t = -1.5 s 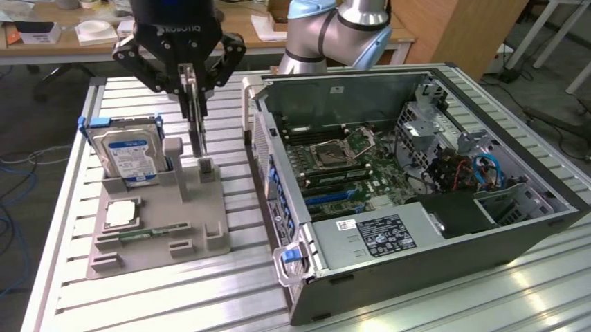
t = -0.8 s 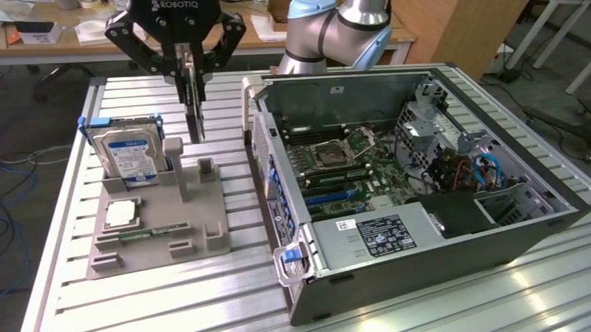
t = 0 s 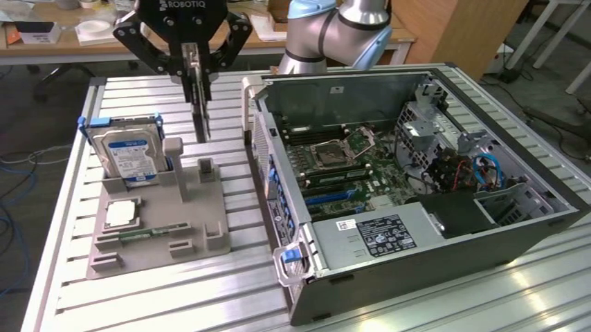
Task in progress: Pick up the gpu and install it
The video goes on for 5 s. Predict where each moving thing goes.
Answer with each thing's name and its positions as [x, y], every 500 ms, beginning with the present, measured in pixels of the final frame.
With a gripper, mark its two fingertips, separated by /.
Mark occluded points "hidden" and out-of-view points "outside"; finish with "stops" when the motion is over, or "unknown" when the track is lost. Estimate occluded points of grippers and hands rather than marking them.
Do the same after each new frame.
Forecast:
graphics card: [198, 95] [211, 94] [225, 93] [239, 92] [253, 91] [265, 91] [277, 90] [288, 89] [300, 89] [312, 88] [323, 87]
black two-finger gripper: [191, 101]/[205, 100] [205, 101]/[218, 99] [218, 100]/[232, 98] [232, 99]/[245, 98] [246, 98]/[259, 97] [257, 97]/[270, 96] [269, 96]/[282, 95] [281, 95]/[294, 94] [292, 94]/[305, 93] [303, 94]/[316, 93] [314, 93]/[327, 92]

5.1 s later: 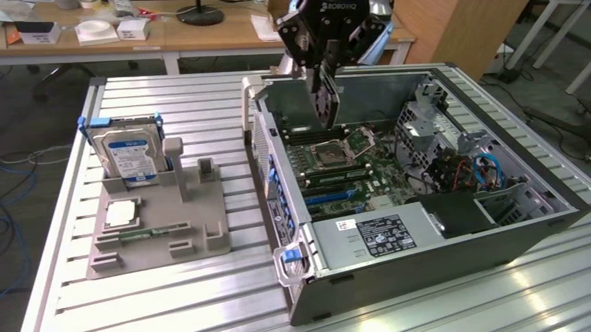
graphics card: [325, 87] [336, 86] [346, 86] [355, 85] [364, 85] [373, 84] [381, 83] stops
black two-finger gripper: [316, 93]/[329, 92] [326, 93]/[339, 92] [336, 92]/[349, 91] [345, 92]/[358, 91] [355, 91]/[367, 90] [364, 90]/[376, 90] [371, 90]/[383, 89] [377, 89]/[389, 89] stops

